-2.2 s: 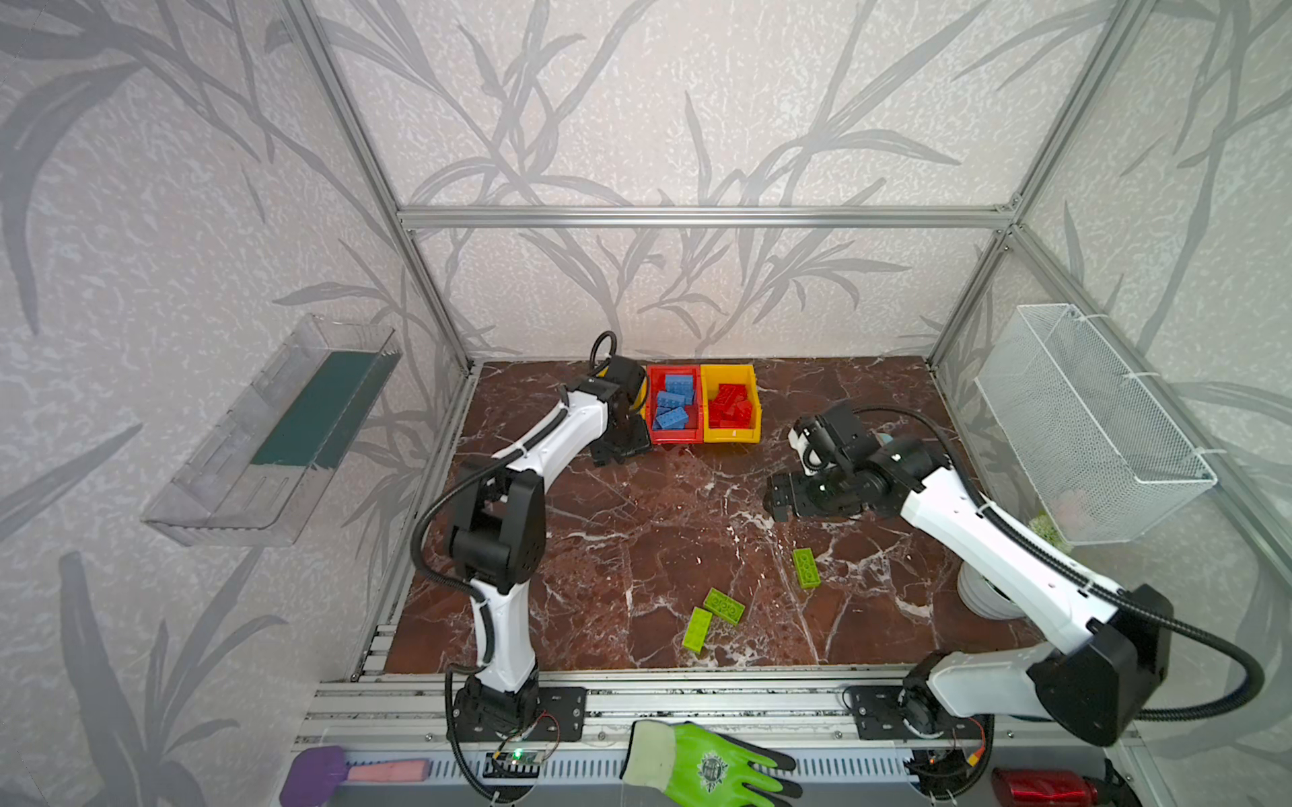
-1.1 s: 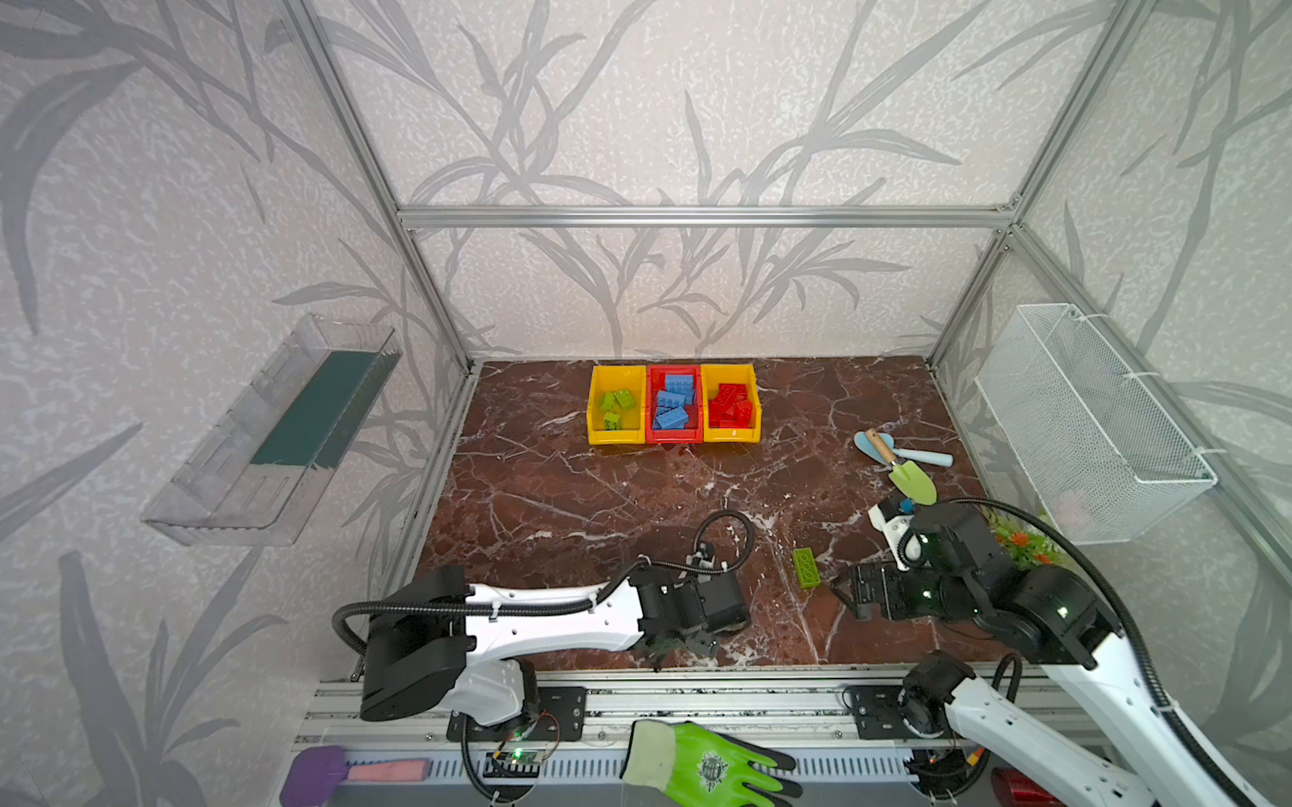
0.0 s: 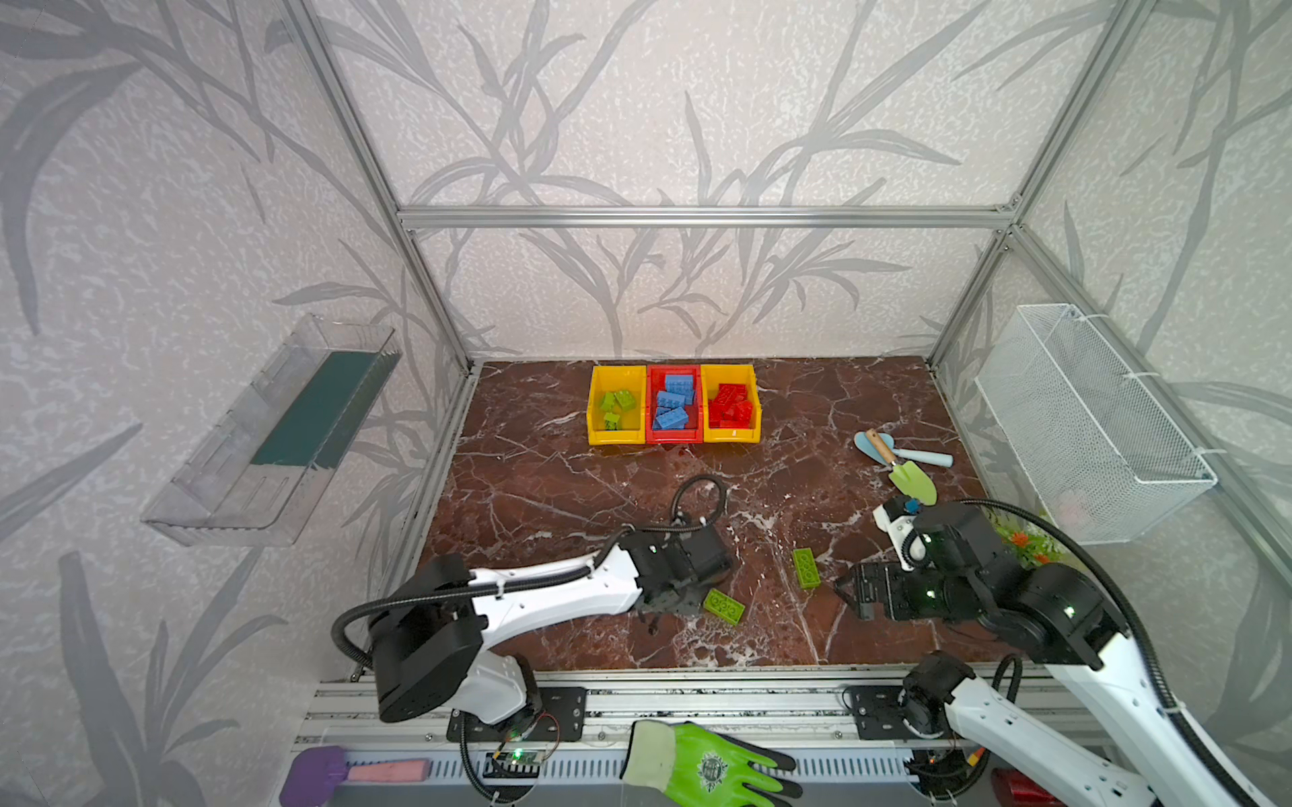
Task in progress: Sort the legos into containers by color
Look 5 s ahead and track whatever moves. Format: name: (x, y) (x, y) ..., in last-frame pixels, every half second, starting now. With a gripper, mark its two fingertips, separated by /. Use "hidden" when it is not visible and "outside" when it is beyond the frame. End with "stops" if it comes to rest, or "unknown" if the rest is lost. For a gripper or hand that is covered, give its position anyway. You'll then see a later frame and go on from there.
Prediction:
green lego brick: (723, 605) (723, 605) (723, 605) (723, 605) (723, 605) (723, 605) (723, 608) (731, 607) (743, 604) (746, 603) (721, 554)
robot's left gripper: (667, 589)/(682, 591) (631, 462)/(645, 460) (620, 394)/(634, 391) (613, 421)/(645, 412) (656, 523)/(693, 509) (693, 589)/(729, 567) (708, 605)/(743, 582) (713, 616)/(746, 594) (728, 606)/(756, 592) (737, 609)/(757, 602) (726, 590)/(738, 586)
robot's right gripper: (834, 587)/(886, 583) (784, 530)/(835, 528) (775, 501)/(826, 502) (780, 493)/(832, 495) (803, 534)/(855, 531) (822, 568)/(873, 562) (833, 577)/(884, 571) (836, 583)/(888, 578) stops

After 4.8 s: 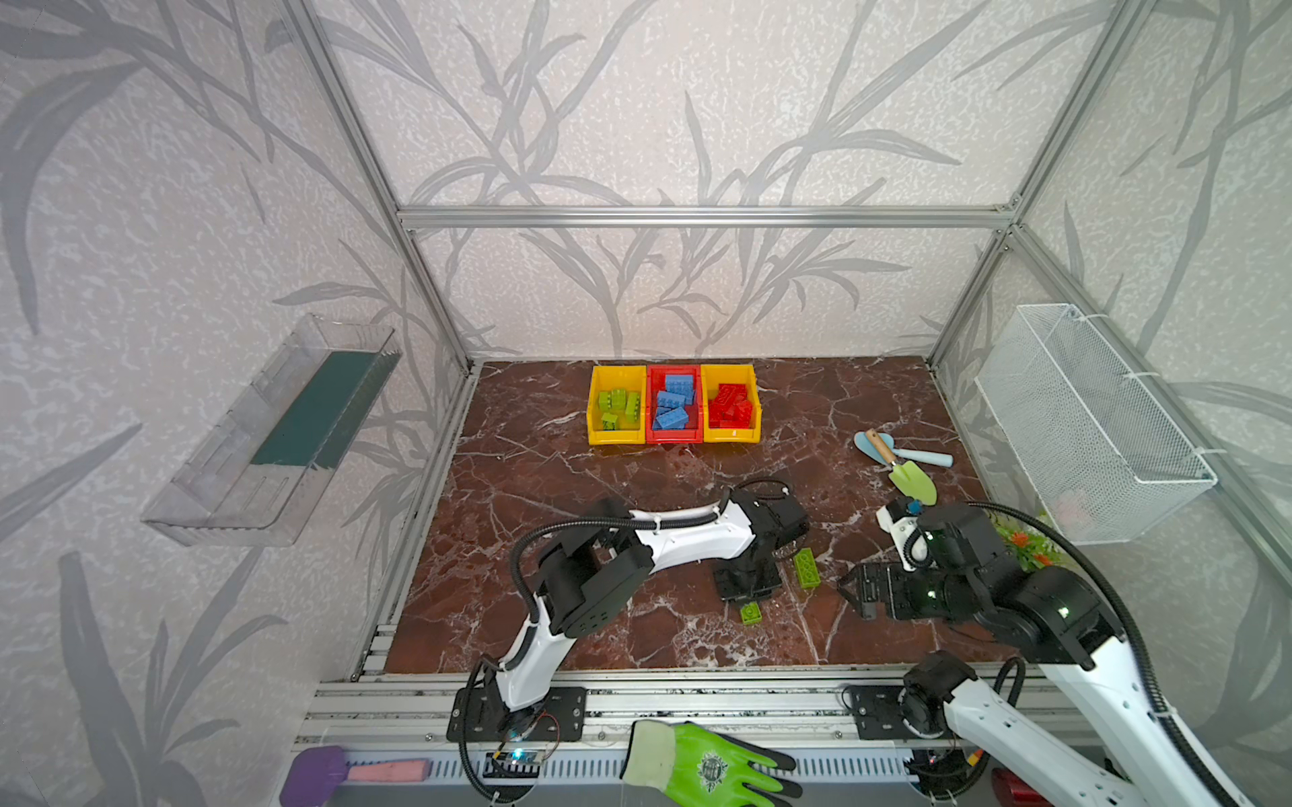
green lego brick: (747, 603) (682, 480) (645, 440) (616, 412) stops
green lego brick: (805, 567) (805, 567) (805, 567) (805, 567) (805, 567) (805, 567) (803, 569) (728, 506) (653, 433) (626, 403) (623, 403)
robot's left gripper: (742, 606)/(754, 603) (676, 483)/(688, 477) (617, 403)/(628, 398) (613, 402)/(640, 389) (611, 413)/(640, 398) (558, 483)/(599, 458) (521, 449)/(563, 426) (522, 448)/(560, 425) (518, 465)/(556, 439) (504, 468)/(544, 441) (499, 469)/(540, 442)
robot's right gripper: (838, 587)/(890, 583) (827, 559)/(882, 558) (802, 488)/(856, 492) (798, 484)/(852, 490) (792, 522)/(840, 526) (793, 570)/(829, 571) (787, 571)/(807, 572) (717, 503)/(732, 505) (636, 424)/(648, 427) (621, 400)/(632, 400) (610, 396)/(634, 392)

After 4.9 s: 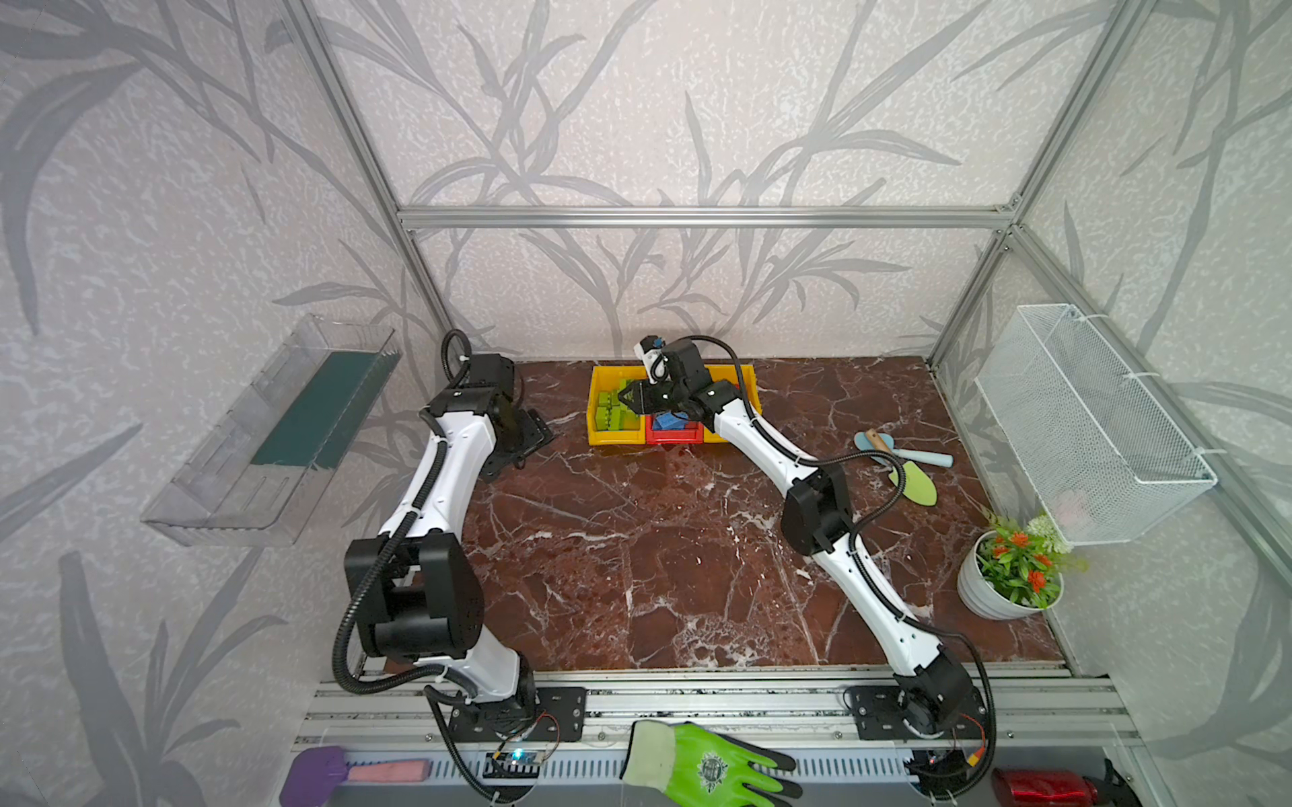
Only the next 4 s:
robot's left gripper: (500, 468)/(540, 441) (498, 466)/(539, 438) (464, 462)/(512, 437) (457, 492)/(509, 466) (472, 497)/(523, 477) (487, 490)/(535, 473) (498, 483)/(546, 470) stops
robot's right gripper: (619, 394)/(630, 392) (599, 390)/(631, 381) (634, 392)/(671, 375) (782, 451)/(831, 435) (842, 485)/(895, 480) (840, 471)/(891, 464) (828, 466)/(877, 457) stops

